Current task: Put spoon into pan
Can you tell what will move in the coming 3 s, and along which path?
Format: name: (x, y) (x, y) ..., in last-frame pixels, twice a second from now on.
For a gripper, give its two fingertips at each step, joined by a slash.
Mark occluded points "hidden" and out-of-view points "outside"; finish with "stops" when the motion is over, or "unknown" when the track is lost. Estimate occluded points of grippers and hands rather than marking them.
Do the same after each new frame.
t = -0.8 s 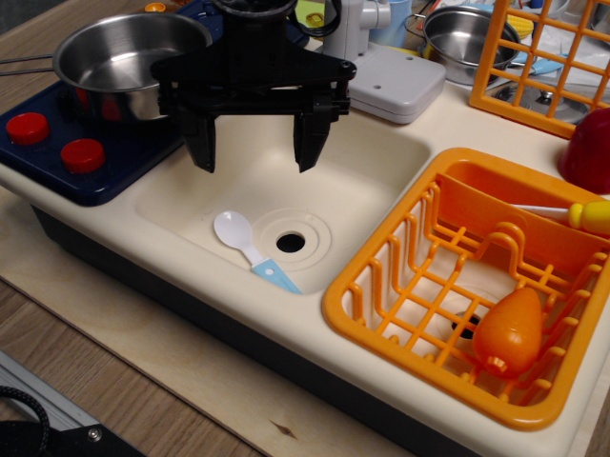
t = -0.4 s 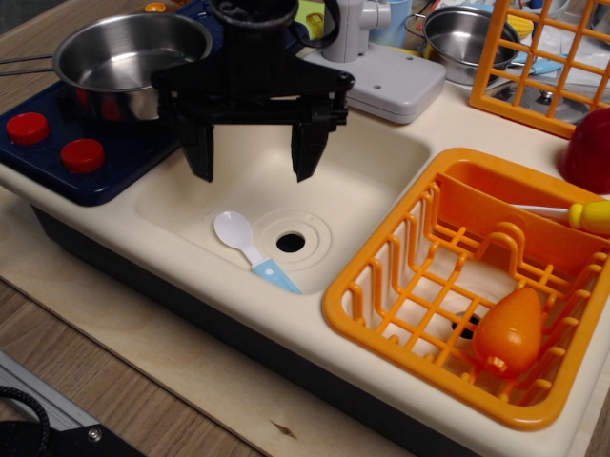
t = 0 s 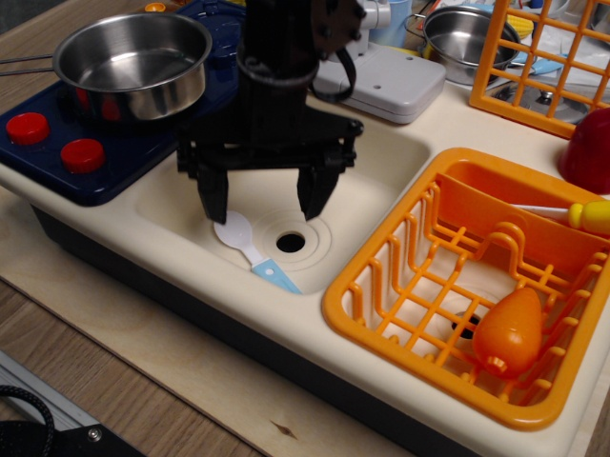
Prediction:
white spoon with blue handle: (258, 256) (258, 257) (259, 259) (263, 250) (248, 193) (214, 131) (179, 70)
black robot gripper: (221, 224)/(309, 220) (225, 251)/(306, 248) (235, 268)/(297, 266) (249, 261)/(280, 257) (231, 204)/(262, 202) (194, 144)/(229, 144) (158, 83)/(196, 87)

